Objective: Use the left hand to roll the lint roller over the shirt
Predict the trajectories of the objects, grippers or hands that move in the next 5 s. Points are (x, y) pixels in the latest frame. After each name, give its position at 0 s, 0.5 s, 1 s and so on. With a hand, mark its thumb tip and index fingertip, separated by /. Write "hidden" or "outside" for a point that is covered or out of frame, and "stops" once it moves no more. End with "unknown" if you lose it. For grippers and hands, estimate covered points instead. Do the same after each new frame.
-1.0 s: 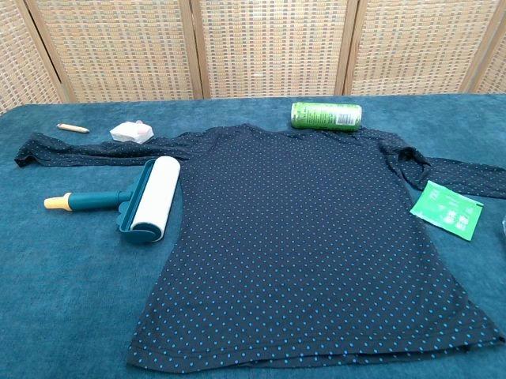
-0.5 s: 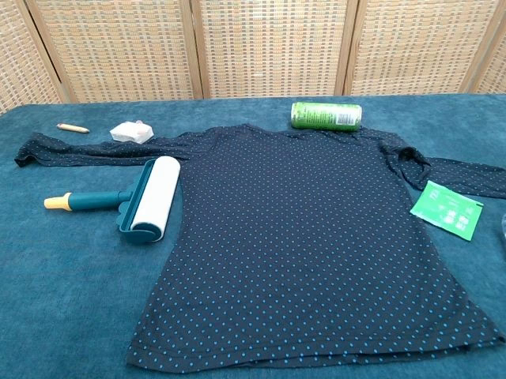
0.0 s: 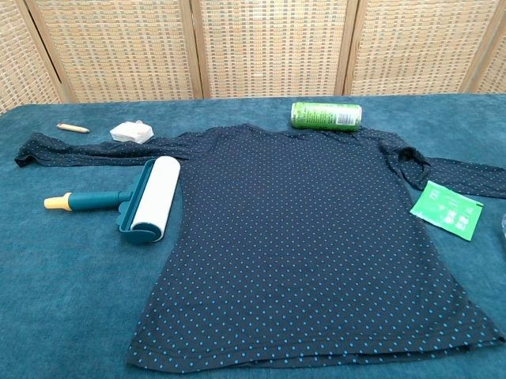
teal lint roller: (133, 201) (133, 201) (133, 201) (133, 201) (133, 201) (133, 201) (133, 201) (133, 197) (151, 181) (179, 163) (198, 171)
black and silver robot hand: outside outside outside (22, 178)/(32, 151) (58, 193)/(63, 176) (74, 203)/(78, 186) (79, 213)/(83, 194) (79, 207)/(82, 189) (93, 181)/(96, 163) (123, 160)/(126, 142) (142, 168)/(145, 149)

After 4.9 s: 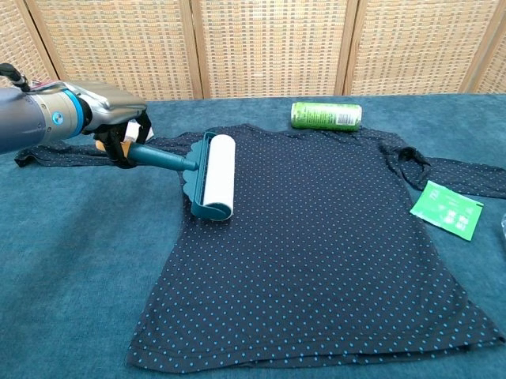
teal lint roller: (191, 170) (226, 177) (289, 179) (273, 184) (211, 183) (248, 182) (280, 181) (224, 180) (157, 178) (129, 184) (127, 191)
black and silver robot hand: (135, 165)/(138, 147) (170, 179)/(172, 159) (232, 182)/(232, 163) (215, 188)/(217, 167) (154, 185)/(157, 165) (190, 188)/(192, 167) (223, 189)/(223, 169) (168, 186)/(172, 166) (101, 183)/(107, 161) (66, 186)/(88, 147) (47, 180)/(74, 103)

